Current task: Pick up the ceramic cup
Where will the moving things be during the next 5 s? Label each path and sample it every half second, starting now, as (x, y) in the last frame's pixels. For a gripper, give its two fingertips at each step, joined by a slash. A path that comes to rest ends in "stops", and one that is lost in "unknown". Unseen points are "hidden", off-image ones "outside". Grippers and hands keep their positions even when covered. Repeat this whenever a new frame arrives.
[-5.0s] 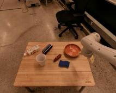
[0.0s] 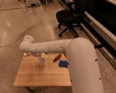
translucent white cup: (41, 60) (41, 59) (41, 59) (41, 59) (40, 58) (40, 58) (40, 58) (40, 57) stops
robot's right gripper: (46, 58)/(34, 57) (46, 58)/(35, 56) (45, 58)/(37, 57) (43, 57)/(39, 56) (44, 56)/(37, 55) (46, 55)/(35, 53) (45, 53)/(36, 52) (48, 51)/(41, 50) (50, 51)/(40, 49) stops

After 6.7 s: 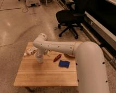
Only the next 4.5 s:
translucent white cup: (39, 57) (39, 57) (40, 56) (40, 56) (40, 56) (40, 56) (40, 56) (40, 56) (41, 56) (43, 56)
robot's right gripper: (48, 56)/(38, 56) (47, 55)/(40, 55) (46, 53)/(42, 53) (47, 52)/(42, 51) (48, 51)/(38, 51) (49, 52)/(36, 51) (49, 55)/(36, 55) (51, 56)/(39, 56) (49, 56)/(41, 56) (47, 55)/(43, 56)

